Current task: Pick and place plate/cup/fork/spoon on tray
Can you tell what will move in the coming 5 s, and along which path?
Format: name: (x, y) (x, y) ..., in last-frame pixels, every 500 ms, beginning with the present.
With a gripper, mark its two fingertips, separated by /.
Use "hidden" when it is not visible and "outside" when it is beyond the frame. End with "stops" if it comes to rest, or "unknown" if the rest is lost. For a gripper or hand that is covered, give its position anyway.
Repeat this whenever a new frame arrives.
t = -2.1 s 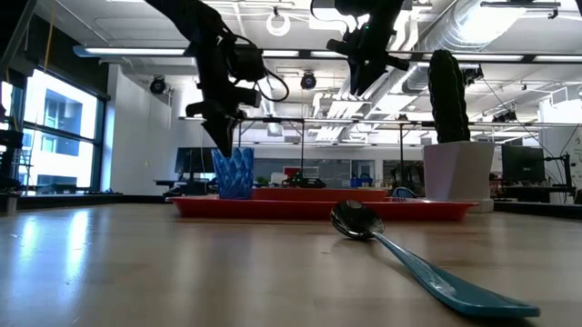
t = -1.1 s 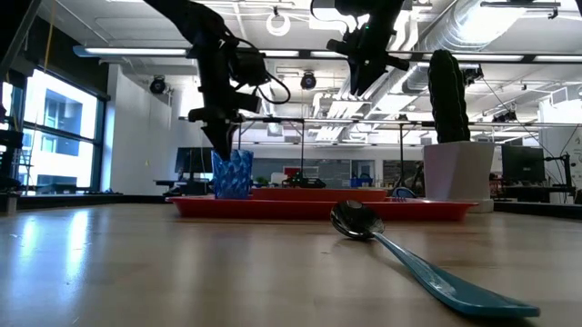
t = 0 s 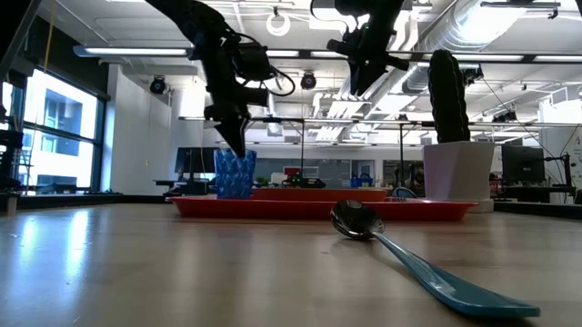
robot's left gripper: (242, 157)/(241, 157) (247, 155)/(246, 156) (245, 156)/(245, 156) (245, 155)/(243, 157) (243, 136)/(242, 137) (226, 87)/(229, 85) (216, 76)/(219, 74) (212, 77)/(212, 74) stops
robot's right gripper: (354, 95)/(359, 96) (354, 95)/(359, 96) (354, 95)/(359, 96) (354, 95)/(359, 96) (352, 95)/(357, 96) (349, 91)/(353, 93) (356, 72)/(363, 75) (364, 42)/(373, 46) (368, 49)/(380, 53) (349, 94)/(364, 99) (344, 142)/(378, 149)

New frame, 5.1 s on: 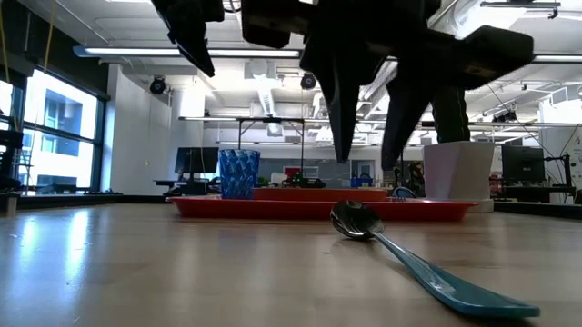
metal spoon with teal handle: (426, 263) (426, 263) (426, 253) (426, 228) (400, 149) (390, 110) (390, 97) (396, 118) (410, 154) (412, 172) (404, 179)
robot's right gripper: (347, 156)/(384, 162) (357, 218)/(395, 221) (377, 243)/(390, 243) (374, 216)/(375, 216) (375, 144)/(375, 144) (393, 105)/(393, 105) (385, 90)/(385, 90) (396, 116)/(396, 116) (405, 167)/(405, 167) (403, 177)/(403, 177) (399, 181)/(399, 181)

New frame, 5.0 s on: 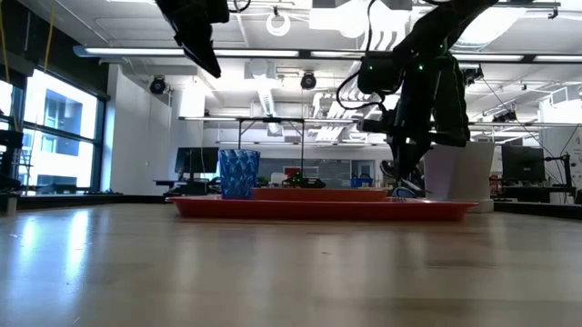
metal spoon with teal handle: (404, 179) (402, 193) (405, 201) stops
robot's left gripper: (219, 78)/(219, 75) (219, 78)/(219, 75) (219, 78)/(219, 75) (219, 78)/(219, 75) (219, 78)/(219, 75) (219, 78)/(219, 75) (219, 78)/(219, 75) (224, 63)/(224, 55) (197, 54)/(195, 43) (148, 61)/(148, 52) (146, 79)/(147, 70)
robot's right gripper: (399, 181)/(399, 181) (399, 199)/(399, 199) (399, 211)/(399, 211) (399, 213)/(399, 213) (394, 210)/(403, 211) (395, 207)/(403, 208) (398, 193)/(406, 194) (368, 132)/(375, 136) (326, 75)/(331, 81) (311, 37)/(314, 45) (309, 7)/(311, 16)

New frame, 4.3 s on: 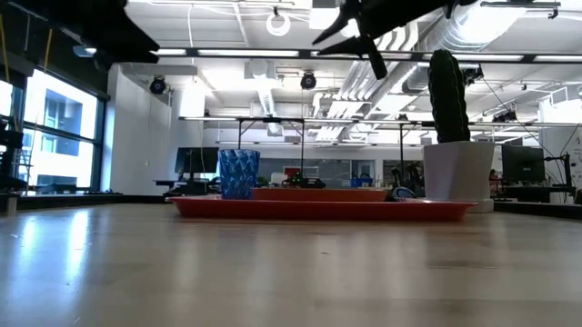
robot's left gripper: (162, 62)/(163, 53) (140, 63)/(141, 54) (156, 101)/(158, 92) (156, 112)/(160, 106) stops
robot's right gripper: (313, 46)/(317, 54) (306, 18)/(308, 27) outside outside (451, 20)/(450, 28) (439, 77)/(438, 83) (438, 113)/(438, 119) stops

